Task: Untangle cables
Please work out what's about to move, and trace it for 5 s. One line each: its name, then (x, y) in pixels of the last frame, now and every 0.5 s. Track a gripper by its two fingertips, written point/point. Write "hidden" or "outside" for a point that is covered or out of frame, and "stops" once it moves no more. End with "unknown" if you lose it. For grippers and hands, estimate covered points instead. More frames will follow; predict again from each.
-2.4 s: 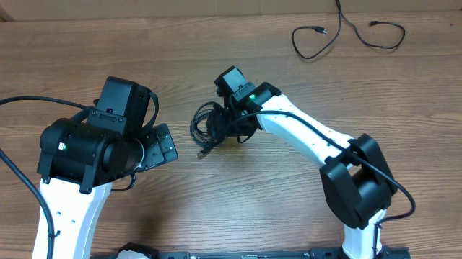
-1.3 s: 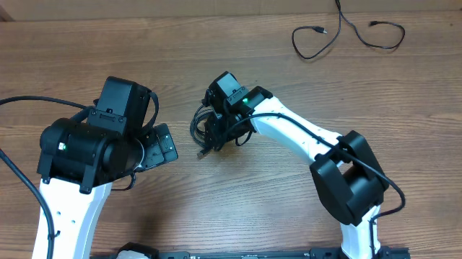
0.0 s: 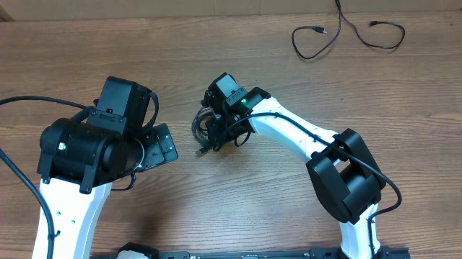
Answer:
coiled black USB cable: (206, 128) (209, 128) (205, 126) (202, 126) (202, 119) (203, 112) (206, 117) (206, 116) (203, 115) (200, 115) (217, 115)
long black cable with silver plugs: (208, 126) (210, 125) (206, 122) (202, 121) (203, 114) (205, 104) (208, 109) (208, 108) (204, 114) (199, 118) (217, 116)
robot's left gripper: (121, 165)/(166, 148) (121, 165)/(166, 148) (121, 165)/(166, 148) (121, 165)/(166, 148) (121, 164)/(166, 148) (144, 144)/(177, 138) (162, 117)/(194, 119) (171, 117)/(199, 120) (153, 106)/(183, 106) (145, 105)/(174, 102) (139, 112)/(168, 108)
robot's right gripper: (212, 139)/(213, 138) (205, 130)/(205, 130) (204, 117)/(204, 117) (202, 115)/(202, 115) (201, 114)/(201, 114) (209, 99)/(209, 99) (209, 98)/(209, 98) (204, 97)/(204, 97) (205, 98)/(205, 98) (204, 100)/(204, 100) (226, 92)/(226, 92)

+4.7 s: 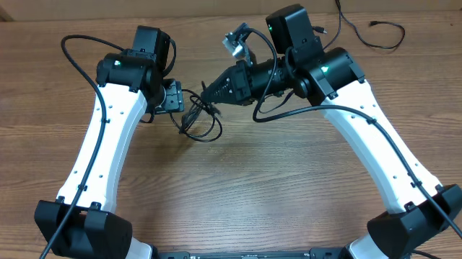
coiled black USB cable: (199, 115) (229, 116) (224, 117) (223, 115) (224, 113) (224, 113) (223, 112) (223, 112) (224, 116) stops
long black cable with silver plugs: (197, 117) (231, 116) (226, 112) (225, 110) (230, 109) (230, 109) (230, 109) (230, 109) (231, 114) (232, 114) (250, 122)
robot's left gripper: (144, 107)/(173, 104) (137, 113)/(167, 108) (155, 114)/(185, 109) (174, 114)/(201, 113) (164, 123)/(195, 123) (148, 141)/(181, 140) (139, 151)/(174, 150) (134, 158)/(171, 156) (136, 156)/(173, 153) stops
robot's right gripper: (207, 97)/(207, 97) (234, 92)/(234, 92) (225, 87)/(225, 87) (221, 84)/(221, 84) (222, 76)/(222, 76) (220, 71)/(220, 71) (220, 71)/(220, 71) (212, 78)/(212, 78) (215, 85)/(215, 85) (238, 90)/(241, 91) (239, 86)/(266, 89)

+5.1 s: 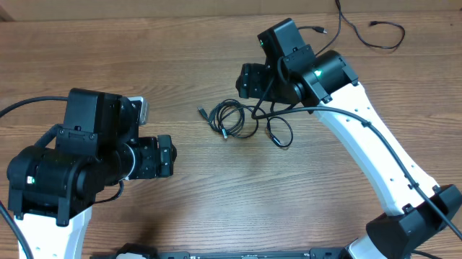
coiled black USB cable: (224, 117) (224, 117) (224, 117) (224, 117) (222, 117) (209, 118) (216, 150) (216, 150) (216, 150) (217, 143) (219, 130)
long black cable with silver plugs: (254, 124) (254, 124) (254, 124) (254, 124) (248, 122) (222, 111) (211, 135) (211, 135) (211, 137) (212, 125) (215, 103)
robot's right gripper: (240, 86)/(266, 90) (235, 105)/(259, 107) (227, 111)/(246, 114) (230, 109)/(248, 116) (232, 114)/(232, 114) (222, 89)/(222, 89) (224, 75)/(224, 75) (231, 90)/(249, 93) (224, 117)/(242, 119) (226, 122)/(226, 122) (229, 64)/(229, 64)

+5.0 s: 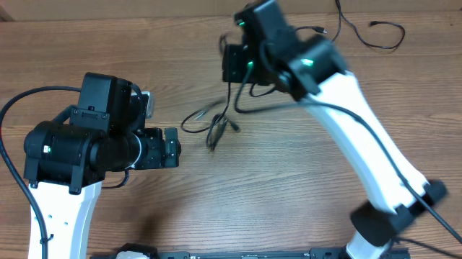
coiled black USB cable: (219, 130) (223, 127) (223, 127) (230, 121) (239, 114) (244, 123) (249, 129) (250, 125) (252, 124) (256, 126) (256, 127)
long black cable with silver plugs: (215, 103) (225, 106) (223, 102) (233, 91) (246, 76) (252, 90) (256, 103) (252, 113) (245, 135) (244, 142) (241, 142)
robot's left gripper: (137, 152)/(179, 149) (137, 152)/(179, 149) (137, 153)/(179, 150) (137, 154)/(179, 151) (137, 155)/(179, 151) (137, 156)/(179, 152) (137, 156)/(179, 152) (137, 156)/(179, 152) (136, 156)/(179, 152) (136, 156)/(179, 152) (124, 158)/(168, 145)
robot's right gripper: (229, 64)/(229, 64) (229, 46)/(229, 46) (221, 24)/(221, 24) (238, 7)/(238, 7) outside outside (274, 21)/(274, 21) (277, 89)/(277, 89) (262, 103)/(275, 99) (239, 109)/(268, 102) (217, 119)/(249, 111)

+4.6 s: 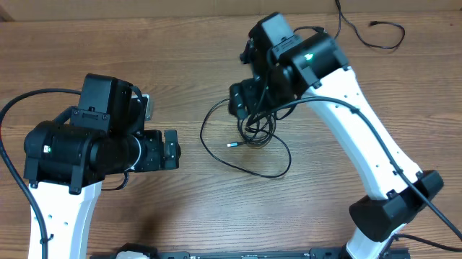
long black cable with silver plugs: (245, 142) (240, 142) (240, 142) (239, 141) (239, 141) (238, 140) (238, 140) (237, 142) (236, 147) (237, 145) (251, 131)
robot's left gripper: (136, 156)/(178, 151) (120, 158)/(164, 143) (94, 163)/(135, 137) (74, 171)/(113, 139) (66, 173)/(105, 141) (65, 174)/(105, 142) (65, 175)/(105, 143) (66, 175)/(105, 143) stops
robot's right gripper: (232, 113)/(264, 104) (217, 120)/(248, 112) (215, 121)/(246, 118) (205, 138)/(234, 134) (198, 167)/(222, 158) (208, 170)/(221, 164) (203, 170)/(219, 164) (203, 180)/(217, 172) (211, 175)/(211, 175) (192, 133)/(192, 133) (245, 56)/(245, 56)

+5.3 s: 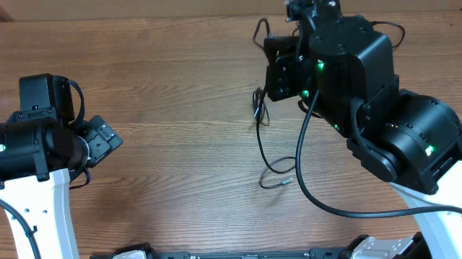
coiled black USB cable: (260, 106) (234, 115) (235, 113) (232, 115) (221, 121) stops
long black cable with silver plugs: (269, 122) (250, 108) (260, 100) (274, 104) (304, 104) (345, 97) (343, 96) (342, 95) (342, 95) (342, 95) (338, 96)
robot's right gripper: (270, 45)/(270, 45) (240, 43)/(240, 43) (269, 15)/(269, 15) (283, 5)/(283, 5) outside outside (393, 30)/(403, 35) (380, 45)/(394, 52) (324, 58)/(352, 66) (308, 63)/(332, 67) (299, 69)/(310, 69)

